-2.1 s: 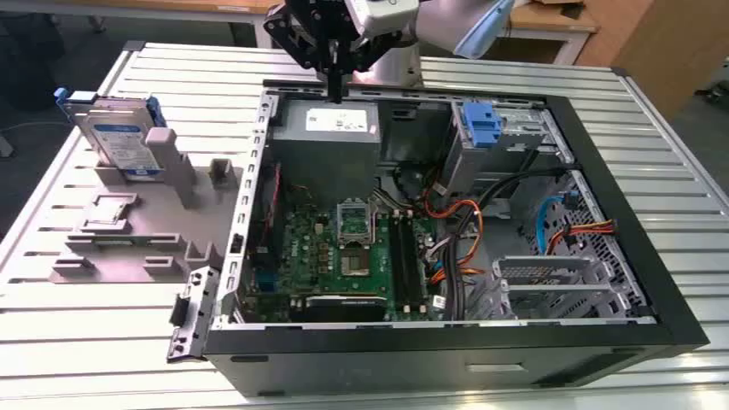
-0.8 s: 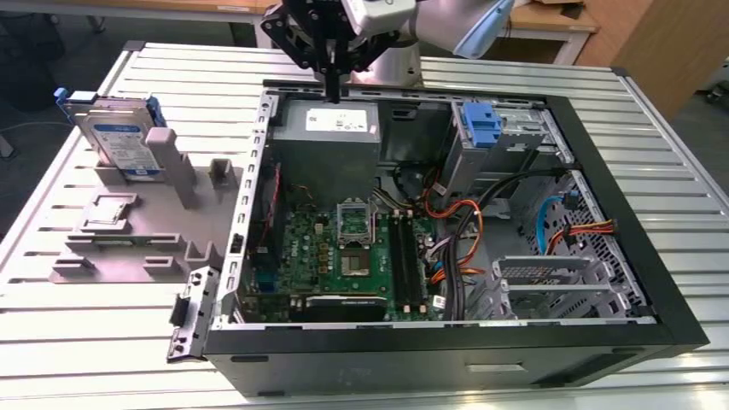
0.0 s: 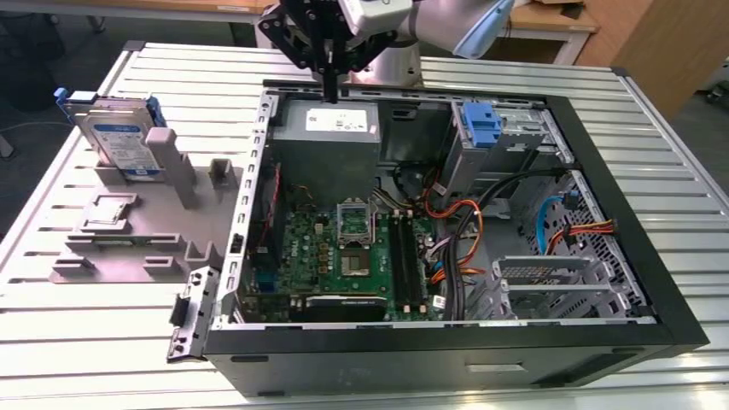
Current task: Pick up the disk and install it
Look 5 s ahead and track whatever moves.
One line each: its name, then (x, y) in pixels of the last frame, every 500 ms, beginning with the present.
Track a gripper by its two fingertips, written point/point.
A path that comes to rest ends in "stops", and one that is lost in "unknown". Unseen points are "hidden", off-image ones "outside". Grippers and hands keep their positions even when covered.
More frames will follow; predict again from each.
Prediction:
black robot gripper: (328, 102)/(335, 102) (326, 102)/(333, 102) (323, 102)/(330, 102) (321, 102)/(327, 102) (318, 102)/(325, 102) (318, 102)/(325, 102) stops

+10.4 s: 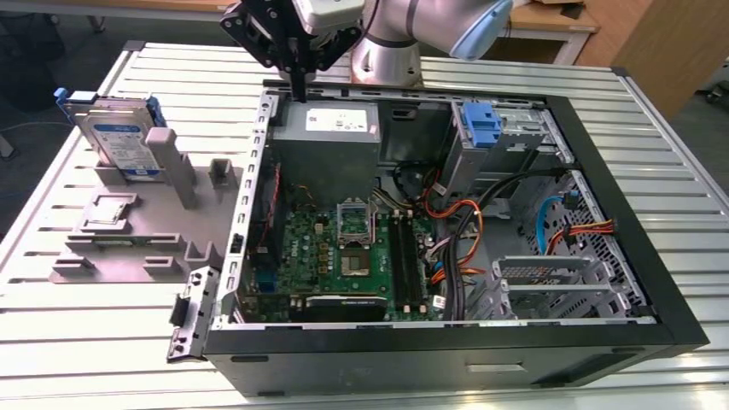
black robot gripper: (296, 101)/(303, 101) (295, 101)/(302, 101) (294, 101)/(301, 101) (293, 101)/(300, 101) (291, 101)/(298, 101) (290, 101)/(297, 101) (288, 101)/(295, 101) (286, 101)/(293, 101) (282, 101)/(289, 101) (276, 101)/(283, 101) (272, 101)/(279, 101)

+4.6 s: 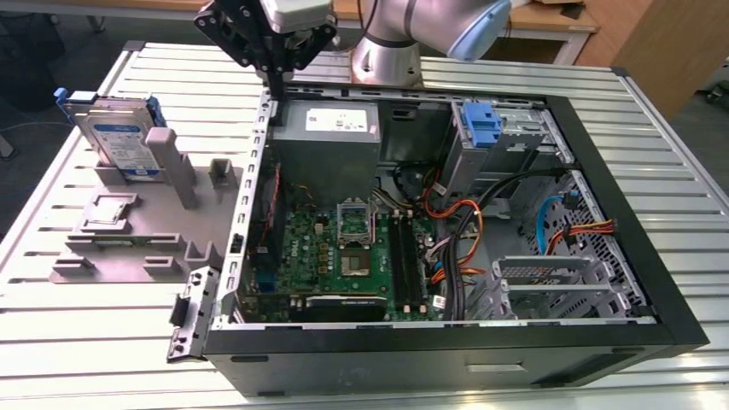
black robot gripper: (275, 101)/(281, 101) (272, 101)/(279, 101) (269, 101)/(276, 101) (267, 101)/(274, 101) (265, 101)/(271, 101) (262, 101)/(269, 101) stops

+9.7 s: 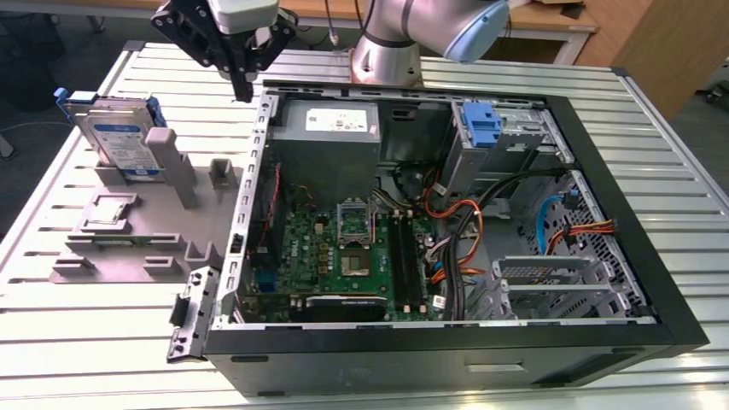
black robot gripper: (241, 101)/(248, 101) (239, 101)/(246, 101) (236, 101)/(243, 101) (234, 101)/(241, 101) (231, 101)/(238, 101) (224, 98)/(231, 98) (218, 95)/(224, 95) (211, 92)/(218, 92) stops

